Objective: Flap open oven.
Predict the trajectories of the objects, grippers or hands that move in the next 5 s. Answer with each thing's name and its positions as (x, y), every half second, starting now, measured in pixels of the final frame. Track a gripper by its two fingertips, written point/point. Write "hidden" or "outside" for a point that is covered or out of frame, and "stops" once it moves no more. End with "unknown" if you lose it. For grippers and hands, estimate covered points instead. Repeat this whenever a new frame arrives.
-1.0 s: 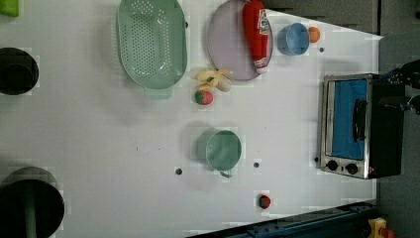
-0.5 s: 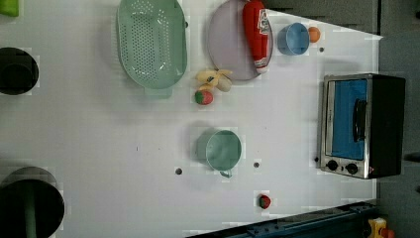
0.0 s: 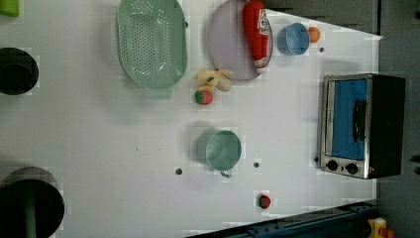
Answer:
blue oven door with black handle: (348, 120) (348, 120) (348, 120) (348, 120) (348, 120) (348, 120) (346, 120) (339, 119) (329, 119) (318, 118) (311, 118)
robot gripper: (412, 159)/(414, 171) (386, 144)/(391, 148) (383, 132)/(386, 135) (377, 125)/(380, 128) (368, 124)/(370, 127) (359, 124)/(361, 126) (354, 122)/(356, 125) (339, 121)/(340, 124) (318, 118)/(320, 121) (298, 115)/(299, 118) (311, 112)/(312, 117)

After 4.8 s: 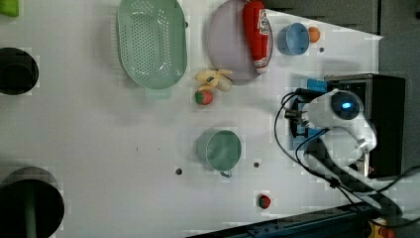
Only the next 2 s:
robot gripper: (285, 112)/(287, 116) (349, 112)/(351, 118) (407, 112)/(410, 120) (409, 116)/(412, 122) (394, 118)/(397, 123)

